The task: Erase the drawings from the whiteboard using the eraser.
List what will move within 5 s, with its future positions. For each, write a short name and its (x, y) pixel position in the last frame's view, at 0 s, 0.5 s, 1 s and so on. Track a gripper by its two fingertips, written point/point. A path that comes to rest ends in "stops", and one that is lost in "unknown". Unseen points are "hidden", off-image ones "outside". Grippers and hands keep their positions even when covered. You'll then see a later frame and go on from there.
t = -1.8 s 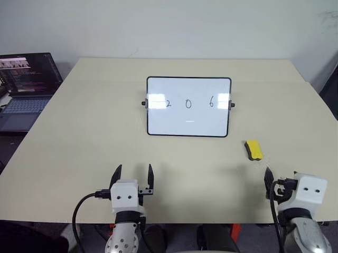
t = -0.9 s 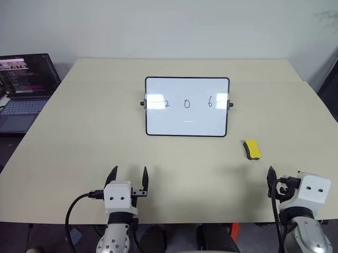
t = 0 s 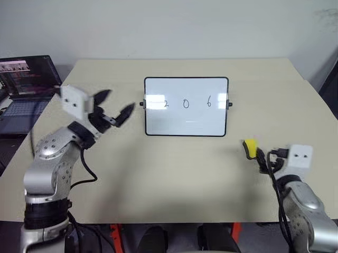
left gripper: (111, 90)/(135, 103) (136, 121)/(144, 138) (131, 115)/(138, 133) (128, 109)/(134, 128) (129, 109)/(135, 128) stops
right gripper: (258, 148)/(285, 148) (252, 143)/(278, 141) (248, 141)/(274, 139) (245, 141)/(270, 138) (244, 142)/(268, 140) (242, 143)/(266, 141) (241, 144)/(265, 142) (241, 146)/(265, 143) (242, 145)/(265, 143) (246, 144)/(263, 143) (246, 139)/(261, 138)

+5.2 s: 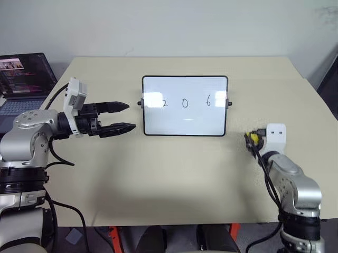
yellow and black eraser: (254, 141) (239, 113) (223, 107) (210, 109) (216, 105) (214, 92) (210, 94) (209, 105) (213, 102) (210, 102) (209, 106)
left gripper: (129, 106)/(136, 125) (127, 106)/(135, 126) (124, 107)/(133, 127) (123, 109)/(132, 129) stops
right gripper: (246, 136)/(260, 135) (232, 111)/(245, 109) (216, 107)/(228, 103) (203, 109)/(215, 104) (209, 105)/(222, 100) (207, 93)/(219, 88) (203, 97)/(215, 91) (203, 107)/(214, 102) (206, 103)/(218, 98) (203, 104)/(215, 99) (203, 109)/(215, 103)

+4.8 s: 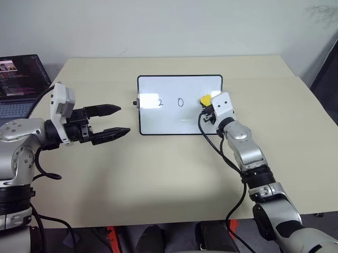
yellow and black eraser: (208, 103) (211, 112) (211, 112) (202, 102) (187, 92) (181, 94) (188, 110) (189, 117) (186, 114) (183, 112) (188, 114)
right gripper: (202, 105)/(213, 100) (204, 114)/(216, 108) (204, 114)/(217, 109) (196, 103)/(208, 99) (180, 94)/(192, 89) (175, 97)/(186, 91) (182, 113)/(192, 106) (184, 120)/(194, 113) (181, 118)/(191, 111) (178, 115)/(188, 109) (182, 117)/(193, 110)

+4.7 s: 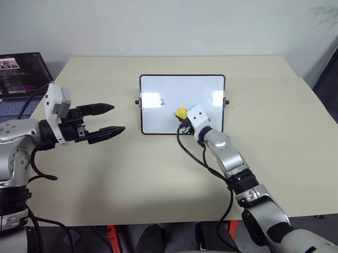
yellow and black eraser: (184, 115) (190, 113) (195, 110) (195, 110) (154, 86) (155, 93) (166, 111) (173, 114) (164, 93) (162, 106) (166, 114)
right gripper: (179, 119)/(189, 112) (184, 115)/(195, 109) (189, 112)/(201, 106) (189, 112)/(201, 106) (148, 90)/(160, 83) (150, 98)/(160, 90) (161, 115)/(171, 107) (168, 117)/(177, 110) (159, 96)/(170, 89) (158, 110)/(168, 102) (161, 118)/(171, 111)

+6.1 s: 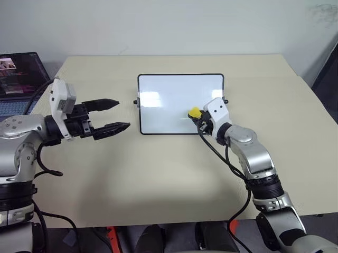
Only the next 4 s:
yellow and black eraser: (197, 115) (218, 123) (244, 134) (253, 139) (251, 141) (254, 145) (255, 148) stops
left gripper: (119, 102)/(130, 124) (131, 110)/(141, 131) (143, 120)/(152, 141) (149, 124)/(158, 145) (149, 123)/(157, 144) (147, 122)/(156, 143) (147, 120)/(156, 142) (136, 130)/(152, 142) (127, 137)/(149, 142)
right gripper: (191, 118)/(202, 111) (212, 126)/(223, 119) (237, 135)/(249, 129) (247, 140)/(259, 135) (245, 142)/(257, 137) (246, 144)/(261, 140) (241, 144)/(267, 140) (248, 144)/(273, 142) (253, 143)/(279, 143)

